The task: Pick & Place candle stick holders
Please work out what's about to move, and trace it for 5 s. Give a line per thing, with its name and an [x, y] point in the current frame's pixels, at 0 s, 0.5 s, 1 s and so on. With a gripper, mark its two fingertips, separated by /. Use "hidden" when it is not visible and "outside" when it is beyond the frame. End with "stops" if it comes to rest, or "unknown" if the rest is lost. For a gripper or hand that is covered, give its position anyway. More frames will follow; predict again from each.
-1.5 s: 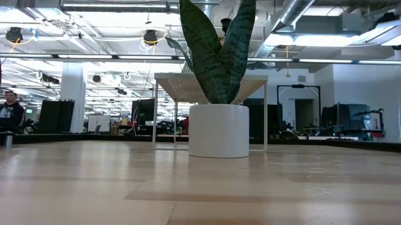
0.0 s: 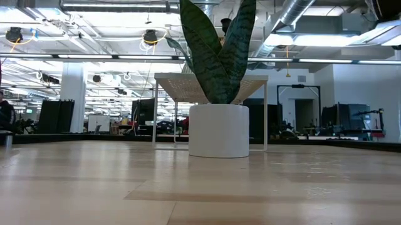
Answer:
clear glass candlestick holder: [387, 5] [387, 21] [387, 38] [272, 7] [242, 14] [234, 27] [230, 34] [229, 37] [228, 34] [234, 39] [236, 48]
black robot gripper: outside outside outside outside outside [232, 18]/[242, 19] [231, 19]/[241, 20] [230, 21]/[241, 22] [230, 18]/[241, 19] [231, 25]/[242, 26] [231, 35]/[242, 36]

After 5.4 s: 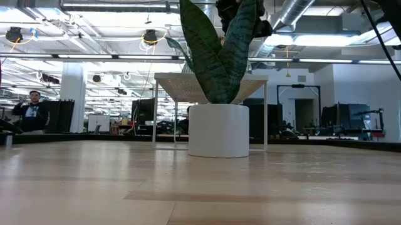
black robot gripper: [231, 38]/[242, 39] [228, 39]/[239, 40] [227, 39]/[239, 40] [226, 38]/[241, 40] [224, 37]/[246, 38] [224, 36]/[247, 37] [227, 27]/[250, 29] [234, 6]/[254, 9] outside outside outside

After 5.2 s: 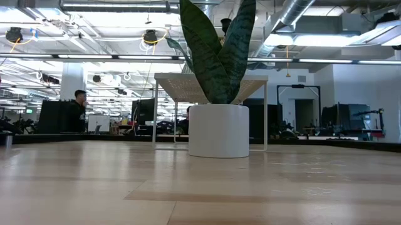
black robot gripper: outside outside outside [348, 13]/[355, 32] [341, 30]/[349, 53] [333, 48]/[343, 74] [331, 58]/[342, 85] [332, 64]/[343, 88] stops

